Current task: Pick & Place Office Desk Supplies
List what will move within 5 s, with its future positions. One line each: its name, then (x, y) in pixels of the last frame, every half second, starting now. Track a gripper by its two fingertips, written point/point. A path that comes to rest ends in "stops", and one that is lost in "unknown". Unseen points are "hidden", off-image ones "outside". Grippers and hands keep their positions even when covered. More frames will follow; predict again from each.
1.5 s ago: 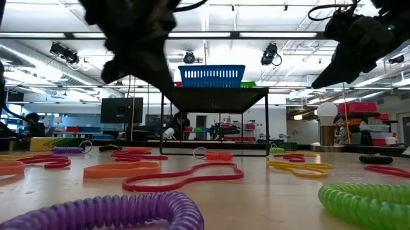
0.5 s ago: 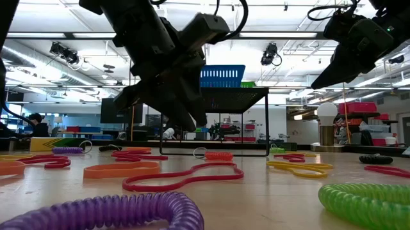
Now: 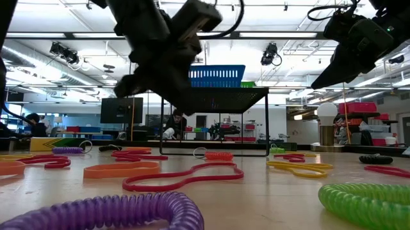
red rubber band: (139, 157) (139, 157) (139, 157) (138, 156) (139, 139) (135, 98) (132, 69) (143, 55) (153, 41) (159, 36) (158, 38)
robot's left gripper: (188, 114)/(189, 113) (149, 126)/(152, 125) (114, 139)/(130, 136) (111, 159)/(122, 156) (134, 112)/(134, 112) (123, 69)/(123, 69) (136, 39)/(136, 39) (165, 11)/(165, 11) (170, 1)/(170, 1) stops
robot's right gripper: (312, 88)/(312, 88) (312, 88)/(311, 88) (310, 87)/(310, 87) (309, 85)/(309, 85) (305, 80)/(305, 80) (285, 46)/(285, 46) outside outside/(189, 7) (176, 7)/(179, 14) (176, 7)/(180, 15) (174, 13)/(176, 18)

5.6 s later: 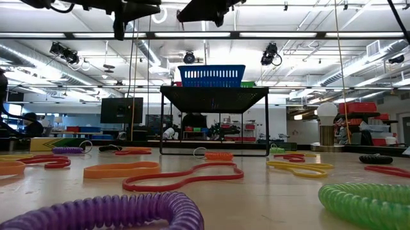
red rubber band: (179, 47) (204, 31) (228, 65) hidden (238, 77) hidden hidden hidden hidden hidden hidden
robot's left gripper: (160, 11)/(161, 3) (144, 27)/(145, 26) (143, 59)/(143, 58) (143, 62)/(143, 62) (144, 66)/(144, 66) (144, 66)/(144, 66) (143, 67)/(143, 67) (143, 68)/(143, 67) (143, 67)/(143, 67) (142, 72)/(142, 71) (143, 72)/(143, 72)
robot's right gripper: (179, 18)/(179, 19) (200, 2)/(200, 2) (231, 37)/(231, 37) (238, 79)/(238, 79) (239, 68)/(240, 68) (239, 70)/(239, 70) (234, 75)/(238, 76) (229, 70)/(239, 75) (259, 45)/(259, 46) (290, 71)/(290, 72) (378, 106)/(378, 107)

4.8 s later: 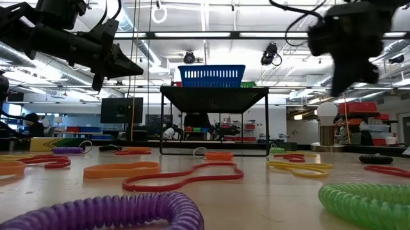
purple coil keychain: (70, 149) (70, 149) (70, 149) (70, 149) (70, 149) (77, 138) (88, 119) (99, 100) (144, 55) (203, 55) (220, 70)
robot's left gripper: (143, 72)/(143, 72) (143, 73)/(143, 73) (114, 81)/(114, 81) (42, 117)/(39, 114) (69, 118)/(69, 118) (62, 142)/(63, 141) (61, 155)/(62, 156) (81, 126)/(81, 125) (150, 30)/(150, 30) (210, 49)/(210, 49) (221, 73)/(222, 72)
robot's right gripper: (336, 97)/(336, 97) (389, 123)/(389, 124) (362, 126)/(362, 128) (357, 126)/(357, 127) (354, 125)/(354, 126) (343, 122)/(342, 123) (332, 118)/(332, 119) (328, 117)/(329, 118) (329, 117)/(329, 118) (328, 117)/(328, 117) (325, 115)/(325, 116)

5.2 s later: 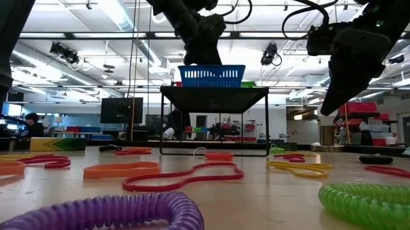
Crayola crayon box: (408, 152) (408, 152) (408, 152) (408, 152) (408, 152) (408, 152) (408, 150) (407, 146) (394, 139) (334, 121) (273, 103)
robot's left gripper: (220, 75)/(223, 72) (199, 43)/(200, 41) (167, 45)/(168, 45) (154, 70)/(154, 69) (144, 82)/(145, 81) (144, 84)/(144, 83) (144, 85)/(144, 85) (143, 87)/(143, 86) stops
robot's right gripper: (323, 115)/(324, 115) (321, 113)/(321, 114) (321, 118)/(322, 118) (316, 113)/(316, 113) (346, 99)/(346, 99) outside outside outside outside (329, 49)/(329, 49) (242, 46)/(242, 47)

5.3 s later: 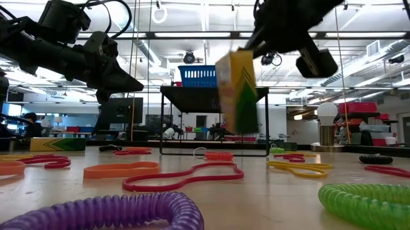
Crayola crayon box: (237, 92) (251, 124) stops
robot's right gripper: (240, 64)/(241, 64) (253, 93)/(253, 93) (246, 96)/(247, 97) (245, 96)/(255, 107) (243, 94)/(262, 115) (249, 98)/(268, 116) (248, 97)/(270, 118) (246, 94)/(272, 119) (247, 92)/(272, 118) (247, 65)/(270, 91) (242, 72)/(270, 94)

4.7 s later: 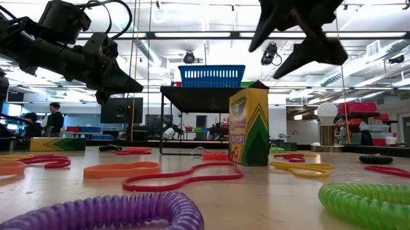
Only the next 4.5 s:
Crayola crayon box: (249, 126) (249, 126) (245, 125) (204, 77) (162, 92) (152, 112) (152, 118) (153, 122) (154, 126) (154, 127)
robot's left gripper: (142, 89)/(142, 88) (142, 89)/(142, 88) (141, 87)/(141, 87) (132, 81)/(132, 81) (126, 81)/(126, 80) (126, 81)/(126, 81) (123, 84)/(123, 83) (122, 74)/(122, 73) (113, 40)/(113, 40) (142, 44)/(140, 39)
robot's right gripper: (250, 55)/(274, 80) (235, 86)/(265, 105) (242, 110)/(262, 119) (206, 49)/(215, 57) (167, 82)/(171, 85) (162, 97)/(165, 98) (163, 113)/(167, 113) (159, 81)/(170, 86) (224, 41)/(224, 42) (275, 40)/(275, 41)

